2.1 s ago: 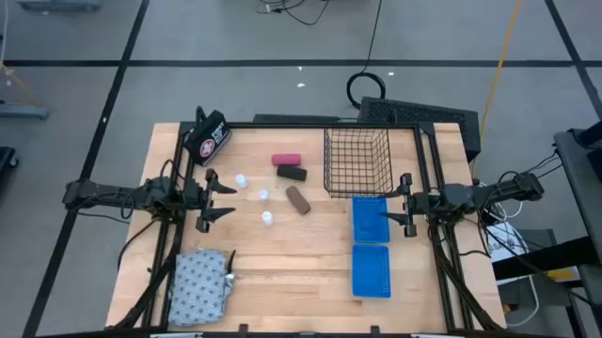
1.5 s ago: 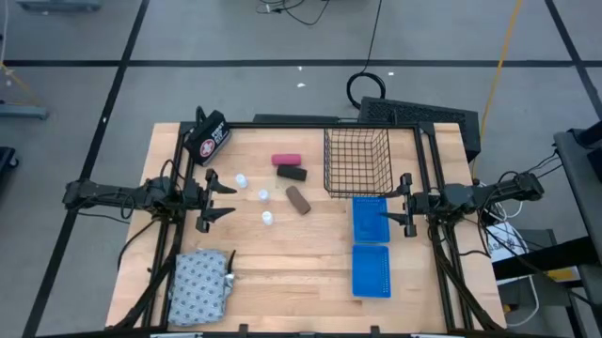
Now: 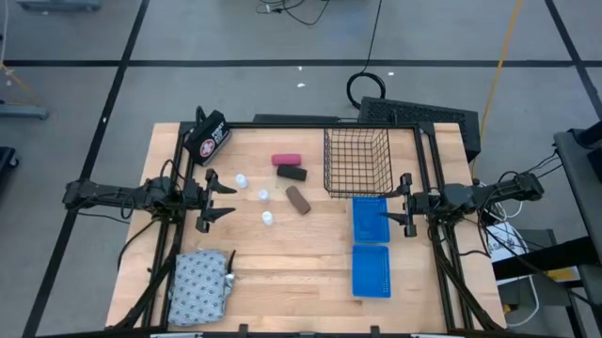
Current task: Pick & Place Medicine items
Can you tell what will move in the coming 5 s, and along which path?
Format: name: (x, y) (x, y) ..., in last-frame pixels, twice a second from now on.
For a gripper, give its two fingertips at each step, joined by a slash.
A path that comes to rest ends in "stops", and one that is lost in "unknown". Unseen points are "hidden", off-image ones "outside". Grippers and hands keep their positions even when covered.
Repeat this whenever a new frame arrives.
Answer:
robot's left gripper: (239, 193)/(236, 210) (239, 193)/(236, 210) (239, 193)/(236, 210) (239, 193)/(236, 210) (234, 188)/(231, 205) (240, 179)/(244, 192) (233, 188)/(240, 198) (232, 183)/(242, 192) (236, 180)/(246, 189) (237, 179)/(247, 187) (238, 176)/(248, 185)

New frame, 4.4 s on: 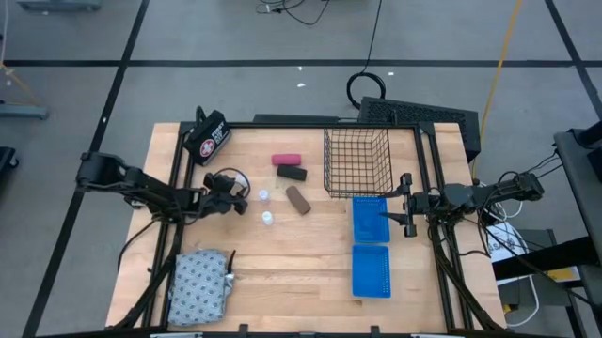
small white medicine bottle: (241, 181) (241, 181) (241, 182) (242, 182) (256, 183) (273, 185) (303, 210) (321, 219) stops
robot's left gripper: (237, 179)/(247, 188) (238, 178)/(248, 186) (239, 177)/(249, 185) (244, 180)/(249, 185) (252, 171)/(257, 176) (285, 183)/(288, 192) (315, 211)/(316, 221) (332, 219)/(332, 229) (331, 211)/(331, 221) (329, 213)/(329, 223) (327, 216)/(328, 225)
robot's right gripper: (379, 213)/(378, 198) (379, 213)/(378, 198) (379, 213)/(378, 198) (379, 213)/(378, 198) (379, 213)/(378, 198) (379, 213)/(377, 198) (379, 213)/(377, 198) (386, 204)/(383, 191) (374, 185)/(376, 174) (332, 215)/(333, 200) (318, 224)/(319, 206)

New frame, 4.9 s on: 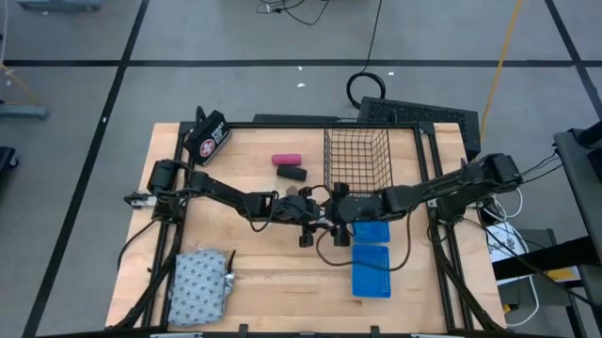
small white medicine bottle: (322, 214) (321, 215) (338, 214) (355, 214) (372, 213) (373, 215) (375, 217) stops
robot's left gripper: (327, 215)/(328, 224) (327, 216)/(327, 226) (329, 215)/(329, 226) (323, 201)/(325, 221) (320, 189)/(323, 206) (319, 189)/(323, 206) (319, 189)/(323, 206) (295, 181)/(301, 197) (287, 181)/(294, 195) stops
robot's right gripper: (318, 225)/(319, 207) (318, 221)/(319, 208) (322, 218)/(322, 211) (350, 222)/(350, 214) (368, 214)/(370, 208) (371, 212)/(373, 205) (369, 217)/(376, 201) (364, 219)/(367, 201) (364, 205)/(370, 188) (367, 209)/(372, 195) (369, 215)/(372, 202)

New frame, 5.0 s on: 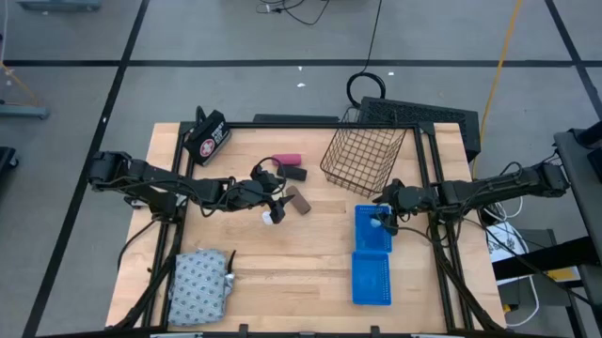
robot's right gripper: (369, 215)/(372, 202) (374, 219)/(374, 207) (369, 201)/(372, 190) (366, 193)/(369, 182) (367, 195)/(370, 184) (374, 190)/(374, 188) (377, 190)/(377, 189) (381, 192)/(382, 191) (378, 197)/(378, 197) (383, 196)/(383, 194) (382, 190)/(383, 181)

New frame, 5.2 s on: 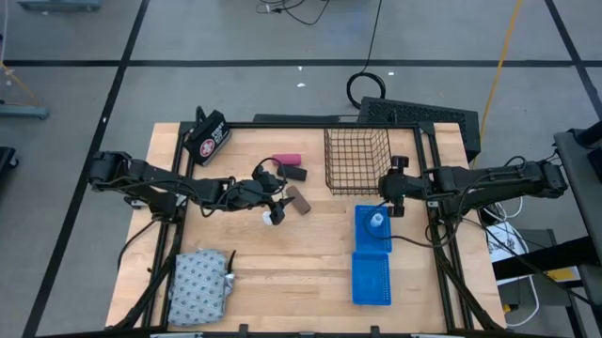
small white medicine bottle: (267, 218) (267, 218) (267, 218) (267, 218) (267, 218) (267, 218) (269, 216) (273, 215) (298, 211) (302, 212) (305, 213)
robot's left gripper: (289, 183)/(295, 197) (287, 183)/(293, 199) (265, 191)/(273, 204) (247, 214)/(255, 227) (254, 214)/(263, 226) (265, 213)/(273, 226) (269, 209)/(276, 220) (276, 214)/(280, 221) (302, 209)/(305, 217) (304, 209)/(306, 218) (307, 213)/(308, 222)
robot's right gripper: (378, 189)/(380, 178) (375, 186)/(377, 176) (364, 190)/(364, 179) (368, 213)/(362, 196) (363, 208)/(359, 189) (359, 201)/(358, 181) (359, 202)/(358, 183) (357, 200)/(356, 182) (337, 202)/(337, 185) (311, 211)/(310, 195) (304, 224)/(303, 208)

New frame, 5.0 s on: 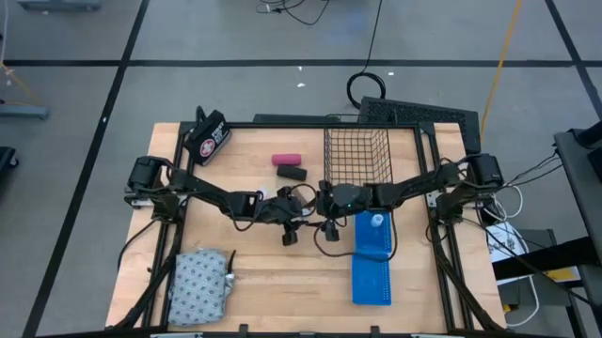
small white medicine bottle: (305, 213) (305, 213) (314, 215) (351, 220) (366, 230) (367, 223) stops
robot's left gripper: (307, 213)/(308, 222) (307, 214)/(308, 223) (305, 218)/(306, 230) (303, 208)/(305, 220) (307, 204)/(309, 216) (309, 204)/(311, 215) (309, 204)/(311, 215) (291, 187)/(295, 197) (269, 186)/(275, 198) (247, 185)/(254, 197) (255, 196)/(262, 206)
robot's right gripper: (304, 224)/(303, 208) (303, 222)/(302, 210) (309, 219)/(309, 212) (352, 226)/(352, 218) (362, 232)/(362, 225) (364, 225)/(364, 216) (361, 226)/(362, 216) (360, 221)/(360, 209) (360, 212)/(361, 200) (357, 203)/(358, 192) (355, 198)/(357, 188)

